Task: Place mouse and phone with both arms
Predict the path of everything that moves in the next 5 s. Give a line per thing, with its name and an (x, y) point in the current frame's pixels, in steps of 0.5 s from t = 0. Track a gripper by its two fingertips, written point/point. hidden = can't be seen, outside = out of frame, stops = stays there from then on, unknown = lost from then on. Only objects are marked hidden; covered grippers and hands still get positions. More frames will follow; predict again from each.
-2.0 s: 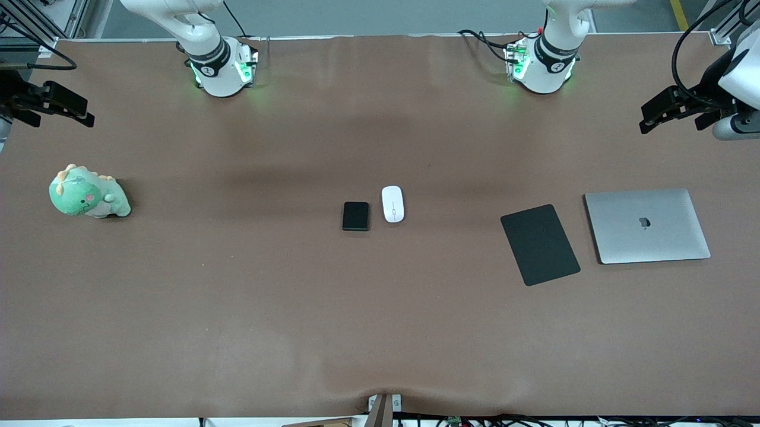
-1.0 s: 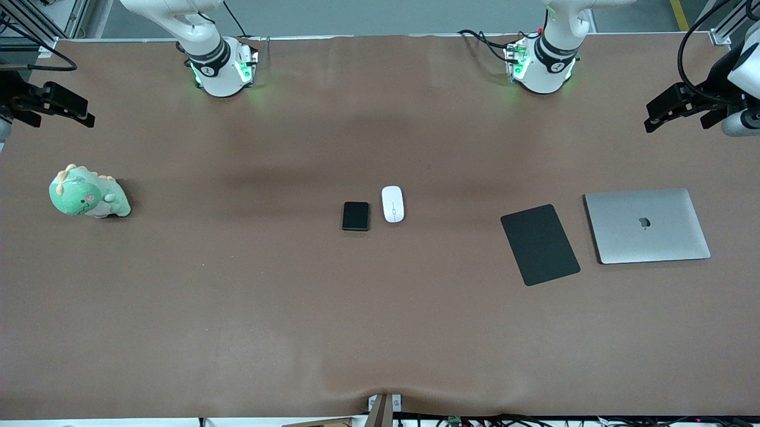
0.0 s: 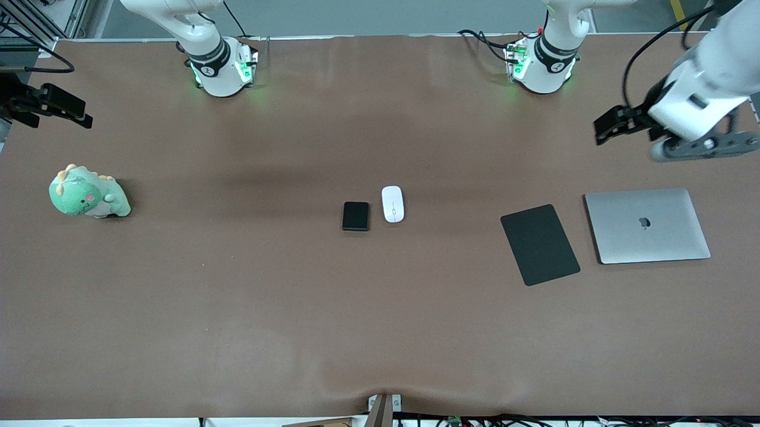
white computer mouse: (393, 204) (393, 204) (393, 204) (393, 204) hidden hidden hidden hidden hidden (565, 236) (559, 238)
robot's left gripper: (600, 141)/(649, 137) (513, 181)/(556, 180) (429, 203)/(466, 201) (398, 214)/(431, 211) (382, 214)/(412, 210) (378, 208)/(408, 204) (383, 206)/(405, 204) (392, 212)/(411, 209) (454, 227)/(477, 223) (542, 240)/(566, 237) (556, 246)/(577, 243)
robot's right gripper: (41, 124)/(90, 124) (42, 124)/(91, 124) (41, 124)/(90, 124) (45, 130)/(93, 130) (54, 138)/(101, 139) (84, 163)/(128, 162) (104, 163)/(148, 159) (131, 164)/(173, 162) (170, 175)/(210, 175) (219, 183)/(257, 184) (250, 198)/(286, 198)

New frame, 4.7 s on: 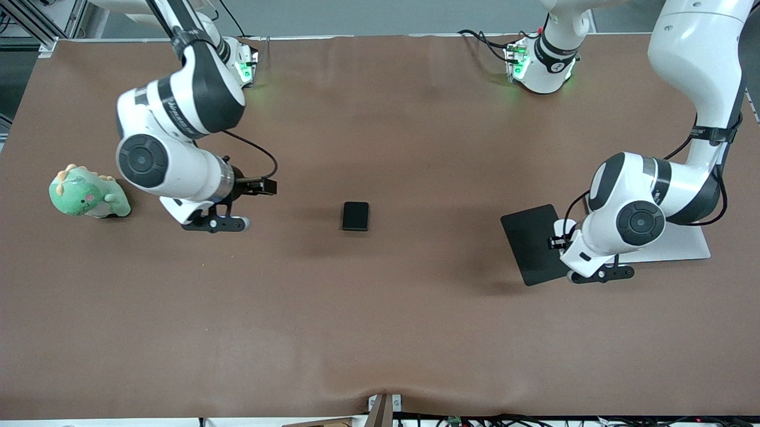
white computer mouse: (565, 236) (553, 239) (550, 243) (548, 246) stops
small black phone: (355, 216) (355, 216) (355, 216) (355, 216) (355, 216) (355, 216) (355, 216) (355, 216) (351, 218) (329, 223) (292, 222)
robot's left gripper: (557, 245)/(580, 242) (545, 243)/(565, 241) (541, 244)/(562, 244) (540, 248)/(561, 248) (537, 251)/(559, 251) (537, 261)/(570, 261) (579, 255)/(622, 251) (627, 231)/(676, 225) (649, 182)/(706, 174) (642, 172)/(699, 166) (656, 154)/(710, 149)
robot's right gripper: (235, 190)/(272, 190) (262, 203)/(297, 202) (290, 211)/(323, 211) (315, 216)/(347, 219) (332, 215)/(363, 219) (338, 215)/(367, 219) (342, 213)/(371, 218) (346, 213)/(370, 217) (343, 214)/(367, 218) (317, 218)/(342, 226) (279, 217)/(304, 225)

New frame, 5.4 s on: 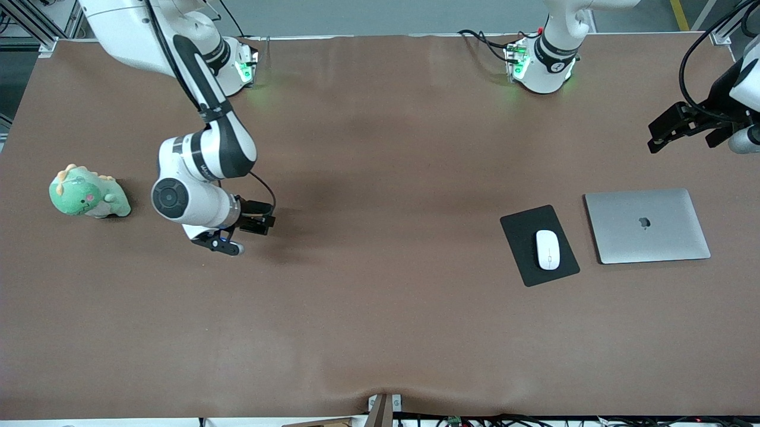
small black phone: (255, 217) (223, 215) (206, 213) (189, 211) (181, 209) stops
robot's right gripper: (246, 213)/(270, 220) (213, 211)/(238, 217) (194, 210)/(219, 214) (175, 210)/(199, 212) (165, 209)/(189, 209) (164, 205)/(188, 206) (165, 203)/(190, 205) (153, 204)/(181, 204) (117, 196)/(147, 197) (84, 190)/(118, 189) (55, 171)/(95, 165)

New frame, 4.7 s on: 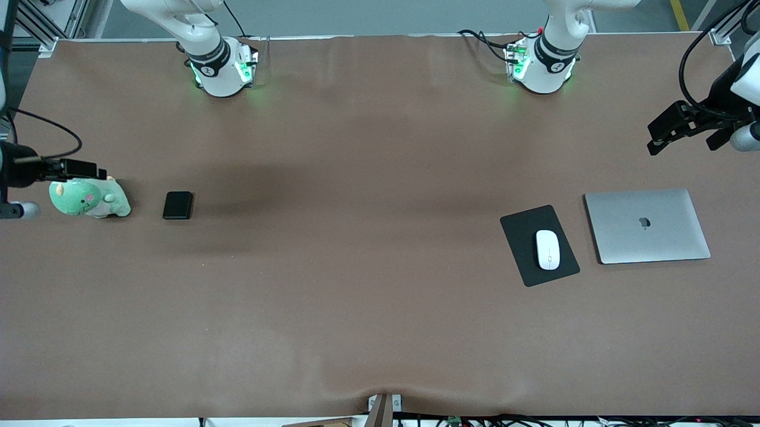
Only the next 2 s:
robot's right gripper: (68, 178)/(105, 175) (38, 161)/(81, 155) (29, 126)/(73, 129) (45, 109)/(92, 114) (38, 113)/(85, 118)

